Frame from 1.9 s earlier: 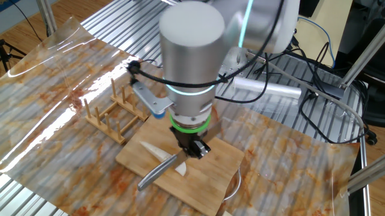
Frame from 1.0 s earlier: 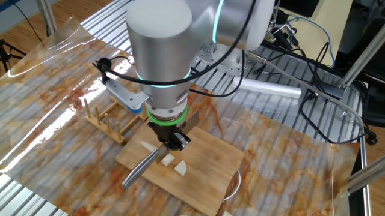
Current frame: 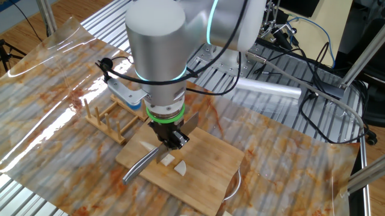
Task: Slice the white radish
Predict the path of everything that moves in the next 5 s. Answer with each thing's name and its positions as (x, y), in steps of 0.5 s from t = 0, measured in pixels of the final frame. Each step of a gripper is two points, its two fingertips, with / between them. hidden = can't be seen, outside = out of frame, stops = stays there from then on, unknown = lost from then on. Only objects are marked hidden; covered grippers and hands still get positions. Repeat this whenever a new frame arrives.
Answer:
gripper: (170, 149)/(170, 149) (172, 149)/(172, 149) (173, 154)/(173, 154) (174, 153)/(173, 153) (174, 157)/(174, 157) (177, 146)/(177, 145) (176, 141)/(175, 141) (171, 143)/(171, 143) (171, 144)/(171, 144) (171, 149)/(171, 149) (171, 151)/(171, 151)

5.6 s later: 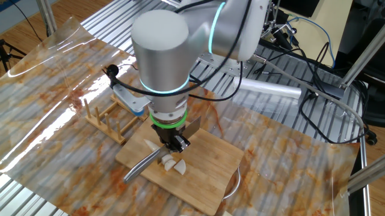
steel cleaver knife: (167, 148) (167, 147) (167, 147) (166, 147) (168, 148) (170, 144) (171, 141) (171, 141) (168, 139) (166, 138) (165, 138)
gripper: (172, 150)/(172, 150) (172, 146)/(172, 146) (171, 150)/(171, 150) (172, 150)/(172, 150) (174, 152)/(174, 152) (176, 148)/(175, 148) (176, 145)/(175, 145) (176, 143)/(176, 143) (172, 140)/(171, 140) stops

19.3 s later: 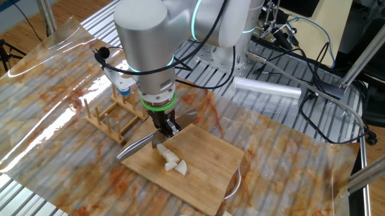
steel cleaver knife: (162, 134) (165, 131) (161, 122) (151, 115) (135, 109) (124, 104) (119, 103) (115, 103) (116, 108) (117, 114) (116, 119)
gripper: (168, 137)/(167, 136) (171, 134)/(171, 134) (168, 126)/(168, 126) (159, 117)/(159, 116) (142, 109)/(141, 109) (130, 103)/(130, 102) (123, 103)/(123, 103) (123, 106)/(122, 106) (122, 113)/(122, 113) (123, 118)/(123, 118) (122, 121)/(122, 121)

